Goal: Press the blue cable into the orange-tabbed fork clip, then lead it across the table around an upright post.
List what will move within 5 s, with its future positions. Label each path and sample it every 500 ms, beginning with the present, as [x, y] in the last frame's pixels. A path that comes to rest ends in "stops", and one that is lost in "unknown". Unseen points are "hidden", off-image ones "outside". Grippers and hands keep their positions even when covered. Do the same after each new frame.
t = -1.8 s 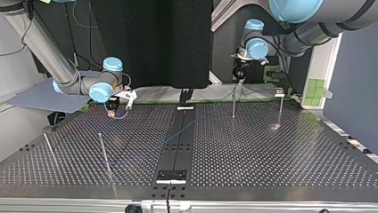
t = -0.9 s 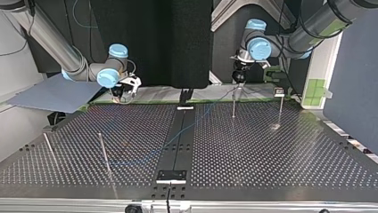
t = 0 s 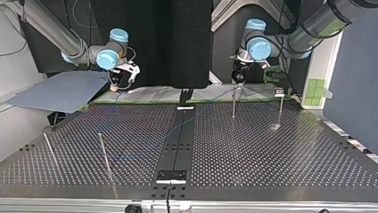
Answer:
blue cable: [151, 147] [149, 141] [148, 139] [146, 132] [145, 127] stops
robot's left gripper: [237, 86] [236, 86] [230, 86] [223, 90] [218, 92] [214, 95] [209, 96] [207, 96] [207, 96] [205, 97] [188, 96]
robot's right gripper: [115, 86] [117, 76] [116, 77] [119, 72] [120, 68] [118, 69] [118, 70] [117, 72] [119, 68] [120, 65] [122, 64]

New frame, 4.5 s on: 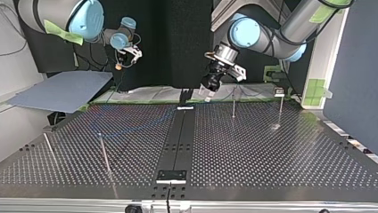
blue cable: [143, 125] [143, 126] [143, 127] [143, 127] [143, 127] [143, 127] [142, 126] [141, 126] [140, 127] [140, 131] [139, 134]
robot's left gripper: [205, 97] [188, 96] [168, 94] [161, 104] [149, 109] [137, 117] [130, 121] [139, 115] [146, 120] [156, 129] [158, 130]
robot's right gripper: [120, 65] [122, 64] [123, 64] [124, 64] [125, 65] [125, 65] [124, 67] [125, 69] [126, 69] [128, 66] [129, 63]

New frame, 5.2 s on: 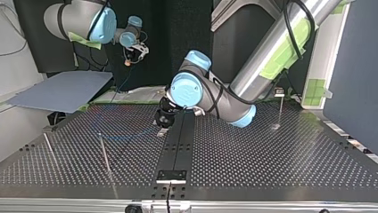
blue cable: [139, 134] [153, 112] [168, 90] [177, 61] [175, 89] [168, 74] [162, 94] [155, 112] [150, 117] [150, 117] [155, 118]
robot's left gripper: [159, 130] [160, 131] [164, 133] [164, 133] [164, 133] [164, 133] [158, 126] [129, 127] [116, 125] [119, 125] [135, 127]
robot's right gripper: [129, 62] [126, 55] [120, 65] [112, 79] [106, 96] [99, 104] [97, 101] [96, 98] stops

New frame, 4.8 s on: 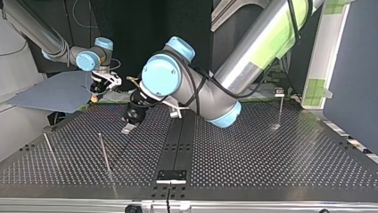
blue cable: [151, 117] [159, 118] [161, 118] [161, 118] [160, 117] [156, 113] [150, 110] [145, 109] [142, 109] [141, 110] [140, 113]
robot's left gripper: [126, 127] [143, 129] [143, 129] [143, 128] [144, 128] [147, 124] [151, 122] stops
robot's right gripper: [97, 97] [97, 98] [97, 98] [98, 97] [97, 99] [89, 109] [78, 121] [68, 123] [61, 122] [64, 126] [61, 132]

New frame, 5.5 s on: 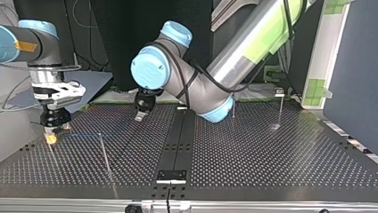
blue cable: [136, 120] [141, 121] [143, 121] [145, 122] [146, 123] [147, 123] [146, 126] [143, 131] [140, 137] [135, 148] [133, 153]
robot's left gripper: [140, 114] [134, 119] [122, 125] [127, 131] [135, 134] [133, 132] [141, 136] [129, 144] [132, 147] [126, 155] [130, 161]
robot's right gripper: [58, 136] [72, 134] [78, 134] [81, 134] [82, 133] [85, 133] [84, 133] [81, 135] [72, 141] [65, 149] [64, 152]

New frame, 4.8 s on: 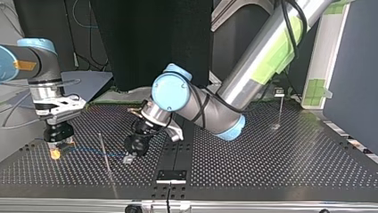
blue cable: [132, 155] [134, 151] [136, 148] [138, 146] [142, 146] [144, 149] [147, 151] [148, 153] [148, 150] [147, 143] [146, 140]
robot's left gripper: [128, 162] [131, 157] [131, 154] [132, 151] [131, 148] [130, 147] [131, 146] [134, 141] [139, 138] stops
robot's right gripper: [62, 151] [64, 152] [66, 150] [76, 139] [92, 126] [104, 114] [115, 103] [117, 99] [120, 94] [123, 89] [124, 86]

